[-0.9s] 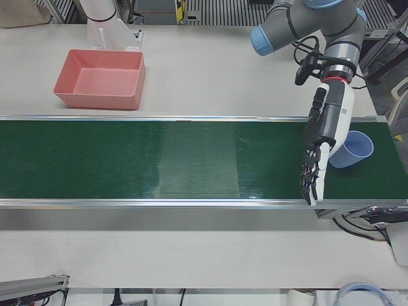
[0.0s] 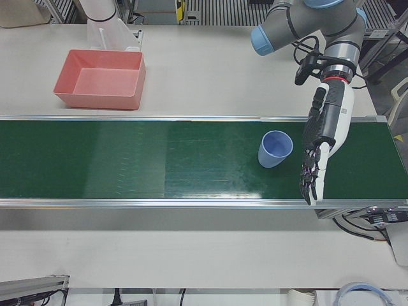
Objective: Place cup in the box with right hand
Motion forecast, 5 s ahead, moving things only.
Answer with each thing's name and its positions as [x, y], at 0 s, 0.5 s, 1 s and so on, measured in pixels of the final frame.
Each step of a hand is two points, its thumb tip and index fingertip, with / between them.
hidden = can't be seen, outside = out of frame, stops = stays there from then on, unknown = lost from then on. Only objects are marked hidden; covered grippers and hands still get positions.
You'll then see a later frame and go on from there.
blue plastic cup: [275, 149] [234, 149] [190, 148] [146, 148] [106, 148] [68, 148] [30, 147] hidden hidden hidden hidden

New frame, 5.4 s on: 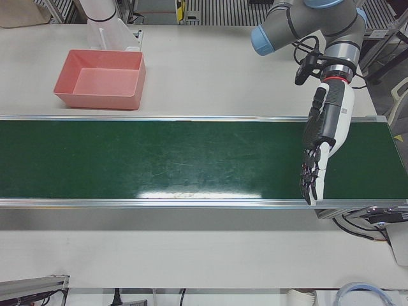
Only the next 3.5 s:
blue plastic cup: hidden hidden hidden [23, 42] [56, 72] [74, 86] stops
left robot hand: outside outside outside [29, 23]/[39, 49] [50, 27]/[60, 55] [52, 28]/[61, 56] outside outside

